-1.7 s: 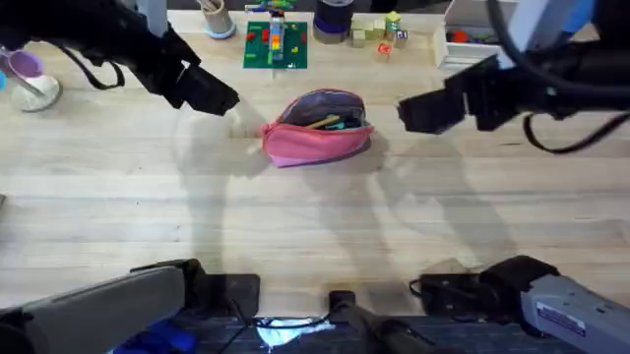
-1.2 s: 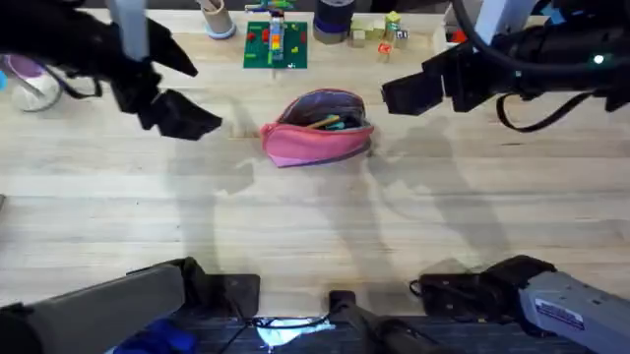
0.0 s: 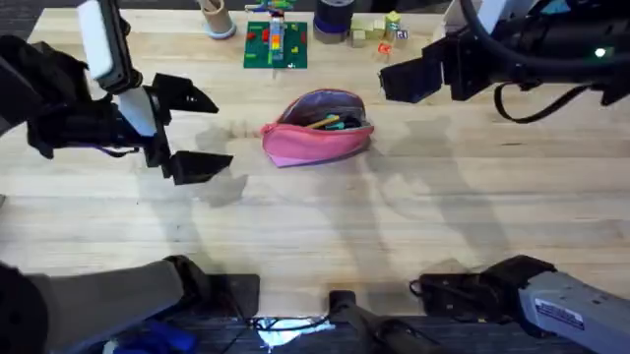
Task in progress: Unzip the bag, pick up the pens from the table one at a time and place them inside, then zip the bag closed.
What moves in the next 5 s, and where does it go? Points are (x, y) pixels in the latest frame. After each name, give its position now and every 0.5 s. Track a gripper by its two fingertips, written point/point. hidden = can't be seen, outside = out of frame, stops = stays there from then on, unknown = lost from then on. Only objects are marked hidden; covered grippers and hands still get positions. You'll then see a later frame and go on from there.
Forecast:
robot's right gripper: (385, 73)/(433, 49) (385, 73)/(433, 49) (350, 82)/(393, 46) (290, 95)/(322, 42) (272, 128)/(292, 72) (255, 121)/(279, 71) (249, 128)/(275, 85) (253, 140)/(272, 99) (254, 141)/(272, 101) (257, 142)/(270, 112) (261, 134)/(266, 120)

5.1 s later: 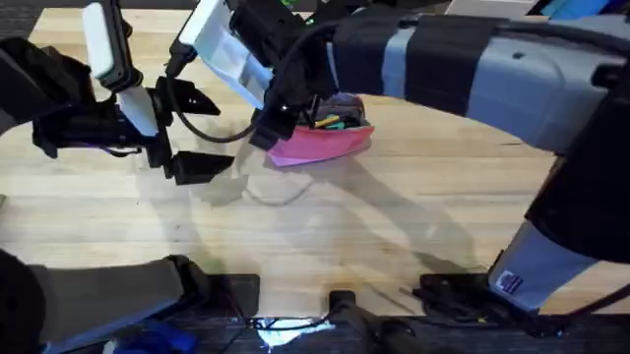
robot's left gripper: (220, 113)/(233, 155) (220, 113)/(233, 155) (220, 113)/(233, 155) (220, 113)/(233, 155) (220, 113)/(233, 155) (220, 113)/(233, 155) (220, 113)/(233, 155) (220, 113)/(233, 155) (220, 112)/(233, 153) (237, 115)/(247, 157) (260, 115)/(268, 149)
robot's right gripper: (261, 134)/(266, 121) (261, 132)/(264, 125) (261, 133)/(264, 126) (261, 132)/(264, 126) (259, 123)/(261, 118) (263, 122)/(263, 122) (264, 117)/(265, 117) stops

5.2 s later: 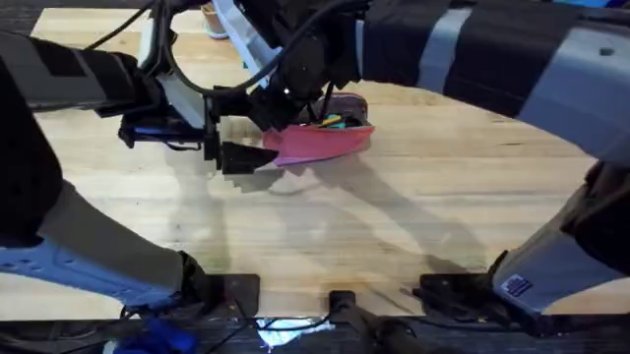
robot's left gripper: (269, 115)/(276, 149) (278, 115)/(285, 145) (281, 130)/(281, 131) (281, 129)/(281, 129) (284, 129)/(284, 129) (285, 128)/(285, 128) (286, 128)/(286, 129) (286, 129)/(286, 129) (282, 131)/(282, 131) (282, 131)/(282, 131) (278, 113)/(285, 147)
robot's right gripper: (265, 117)/(265, 117) (265, 117)/(265, 116) (265, 116)/(265, 116) (278, 108)/(278, 108) (313, 99)/(313, 99) (368, 76)/(368, 76) (374, 80)/(374, 80) (376, 96)/(376, 96) (394, 68)/(432, 74) (411, 65)/(457, 65) (405, 74)/(452, 70)

